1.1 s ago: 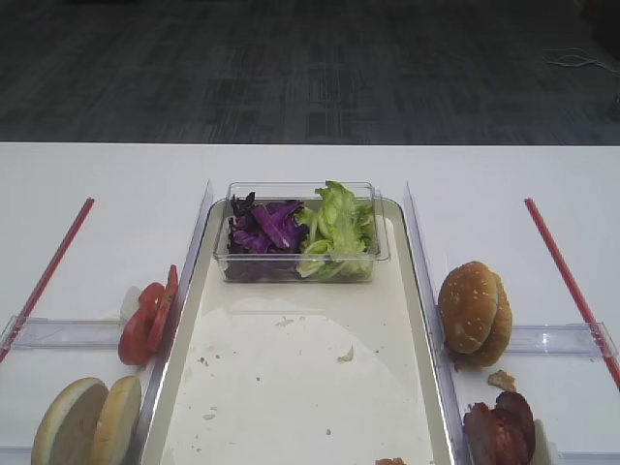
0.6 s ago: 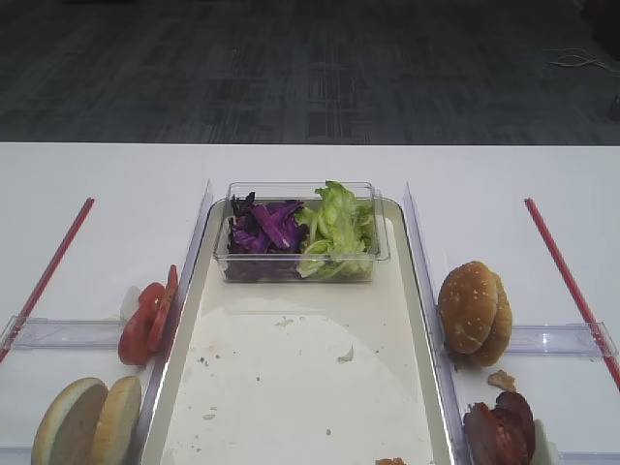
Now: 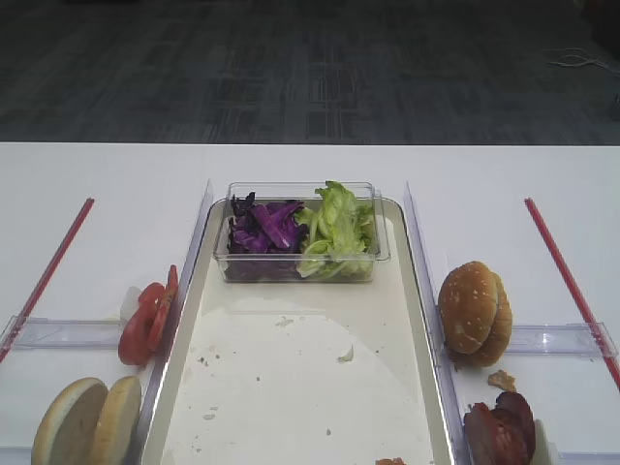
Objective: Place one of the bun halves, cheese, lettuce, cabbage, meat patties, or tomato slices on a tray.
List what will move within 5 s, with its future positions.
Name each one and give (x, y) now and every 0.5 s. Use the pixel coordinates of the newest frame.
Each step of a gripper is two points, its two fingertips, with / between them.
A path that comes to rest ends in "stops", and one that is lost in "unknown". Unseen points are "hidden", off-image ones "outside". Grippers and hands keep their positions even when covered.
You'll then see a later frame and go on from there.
robot's left gripper: outside outside outside outside outside outside outside outside outside outside outside/(30, 399)

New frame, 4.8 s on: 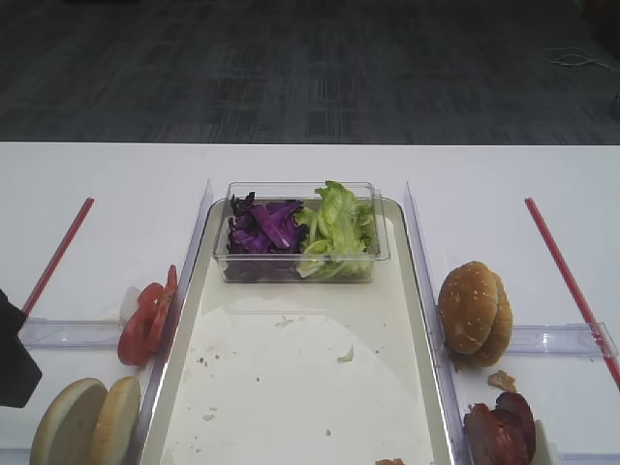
plain bun half: (116, 426) (116, 426) (116, 426) (116, 426) (116, 426) (116, 427) (115, 428) (115, 429) (118, 416) (128, 385) (139, 353)
robot's left gripper: outside/(17, 391) (23, 424)/(73, 436) (84, 423)/(135, 432) (88, 399)/(139, 405) (100, 412)/(148, 418) (112, 415)/(139, 418) (118, 415)/(133, 417) (111, 422)/(124, 424) (110, 409)/(123, 410) (125, 352)/(138, 353) (130, 331)/(142, 332)

